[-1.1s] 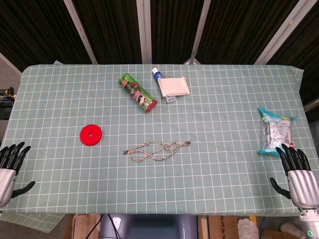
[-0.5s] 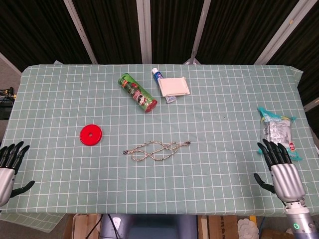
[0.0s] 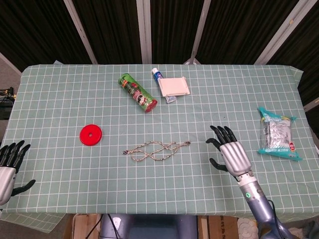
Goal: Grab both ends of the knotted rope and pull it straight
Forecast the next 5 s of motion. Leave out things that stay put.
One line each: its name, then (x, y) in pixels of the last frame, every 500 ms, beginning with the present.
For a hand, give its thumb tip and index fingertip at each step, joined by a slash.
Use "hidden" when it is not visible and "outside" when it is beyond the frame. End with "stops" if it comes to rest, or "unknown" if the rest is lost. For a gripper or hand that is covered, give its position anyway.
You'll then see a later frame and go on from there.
left robot hand: (35, 180)/(30, 145) (35, 179)/(30, 144) (36, 179)/(31, 143) (37, 179)/(32, 143) (38, 179)/(33, 143) (50, 175)/(49, 143) (91, 161)/(96, 143) (116, 156)/(119, 145) (124, 154)/(126, 147) (127, 154)/(129, 149) (128, 153)/(129, 151)
right robot hand: (210, 159)/(206, 142) (190, 154)/(187, 141) (182, 149)/(182, 141) (184, 147)/(183, 142) (184, 147)/(184, 144) (183, 148)/(183, 144) (185, 148)/(185, 145) (191, 146)/(191, 143) (193, 146)/(193, 143) (195, 146)/(195, 143) (197, 145)/(197, 142)

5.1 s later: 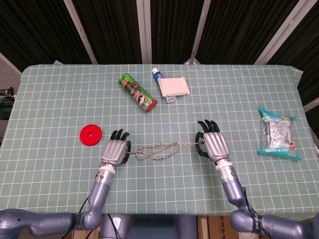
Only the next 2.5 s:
braided beige rope: (160, 150) (160, 145) (159, 145) (162, 146) (167, 150) (164, 153)
left robot hand: (128, 153)/(129, 151) (106, 142)/(106, 140) (76, 140)/(76, 137) (66, 144)/(66, 142) (71, 151)/(71, 148) (68, 161)/(68, 140)
right robot hand: (197, 145)/(197, 142) (221, 140)/(221, 137) (246, 142)/(246, 139) (259, 146)/(260, 143) (262, 148)/(263, 146) (263, 154)/(268, 134)

